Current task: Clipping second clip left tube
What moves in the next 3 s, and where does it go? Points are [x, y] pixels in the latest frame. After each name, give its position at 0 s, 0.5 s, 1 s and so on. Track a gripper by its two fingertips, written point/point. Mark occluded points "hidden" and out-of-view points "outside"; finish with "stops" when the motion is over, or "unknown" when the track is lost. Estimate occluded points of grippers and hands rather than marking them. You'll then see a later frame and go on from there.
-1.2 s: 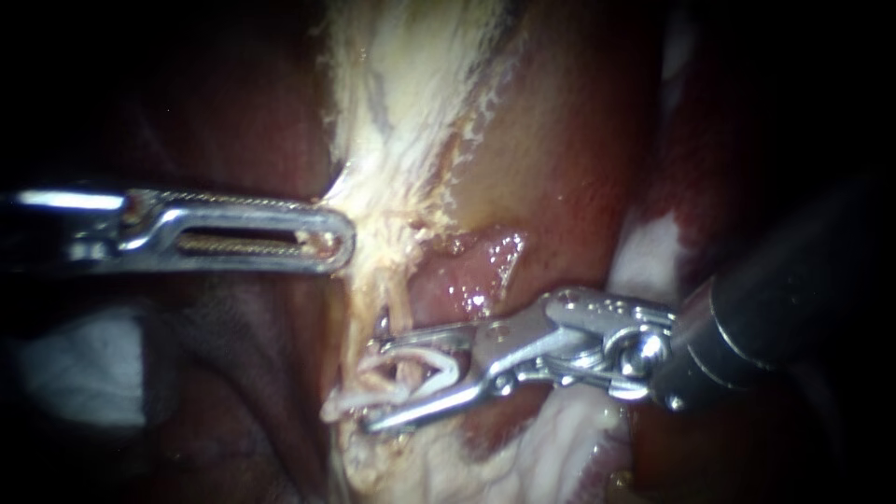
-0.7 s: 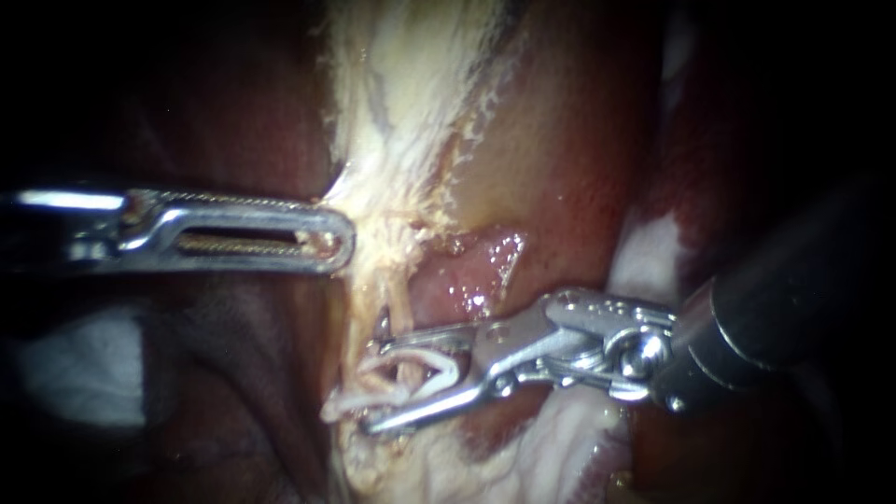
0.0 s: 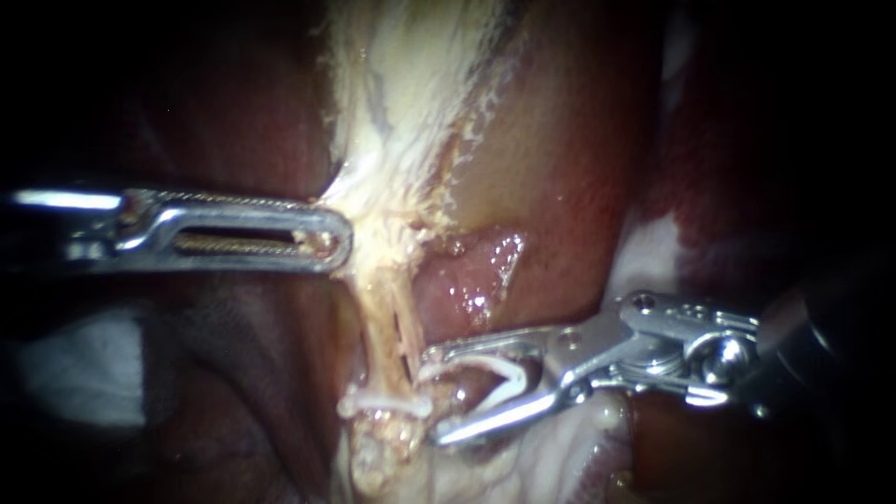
white surgical clip: [477, 389] [462, 381] [447, 376] [433, 386] [419, 395] [402, 405] [374, 414]
closed white surgical clip: [384, 405] [383, 404] [382, 404] [379, 408] [376, 412] [372, 416] [363, 419]
right gripper: [423, 351]/[434, 440] [410, 343]/[415, 429] [399, 338]/[397, 424] [390, 346]/[381, 435] [381, 354]/[365, 447] [366, 364]/[348, 458] [329, 379]/[324, 467]

